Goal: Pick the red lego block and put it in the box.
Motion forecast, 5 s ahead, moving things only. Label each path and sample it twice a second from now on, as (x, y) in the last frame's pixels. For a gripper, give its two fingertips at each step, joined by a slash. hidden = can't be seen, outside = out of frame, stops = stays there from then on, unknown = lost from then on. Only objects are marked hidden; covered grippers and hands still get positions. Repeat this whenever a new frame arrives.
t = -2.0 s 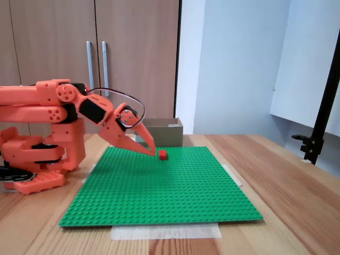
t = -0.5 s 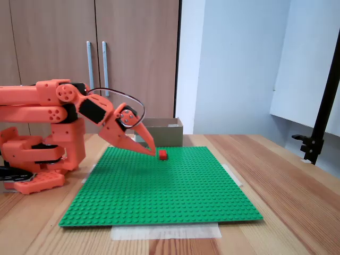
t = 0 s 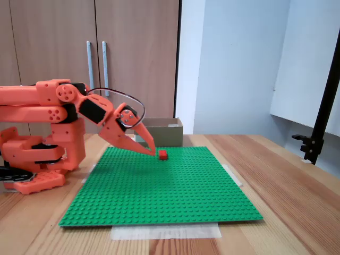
gripper: (146, 173)/(146, 172) (146, 173)/(146, 172) (146, 173)/(146, 172) (146, 173)/(146, 172) (146, 173)/(146, 172) (152, 159)/(152, 159) (163, 140)/(163, 140) (164, 130)/(164, 130) (166, 128)/(167, 128) (163, 134)/(164, 134) (158, 141)/(171, 142)

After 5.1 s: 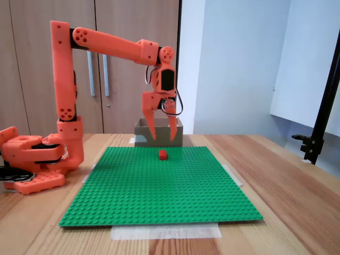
red lego block: (163, 155) (163, 155) (163, 155) (163, 155) (163, 155) (163, 155) (162, 155) (162, 155) (162, 155) (168, 143) (174, 121)
gripper: (157, 143)/(171, 144) (156, 148)/(171, 149) (154, 153)/(172, 154) (152, 157)/(170, 158) (155, 158)/(172, 158) (156, 159)/(172, 159) (156, 159)/(169, 158) (158, 159)/(168, 159) (160, 159)/(166, 158) (166, 149)/(172, 148) (173, 125)/(178, 124)

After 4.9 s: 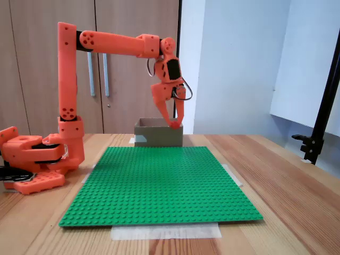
red lego block: (175, 125) (169, 107) (159, 105) (157, 123) hidden hidden hidden hidden hidden hidden hidden
gripper: (173, 130)/(179, 129) (168, 111)/(173, 109) (157, 108)/(162, 106) (153, 116)/(158, 114) (153, 120)/(159, 117) (158, 114)/(164, 111) (173, 109)/(173, 109) (170, 126)/(170, 126) (154, 154)/(154, 154) (148, 167)/(148, 167) (145, 175)/(145, 174)

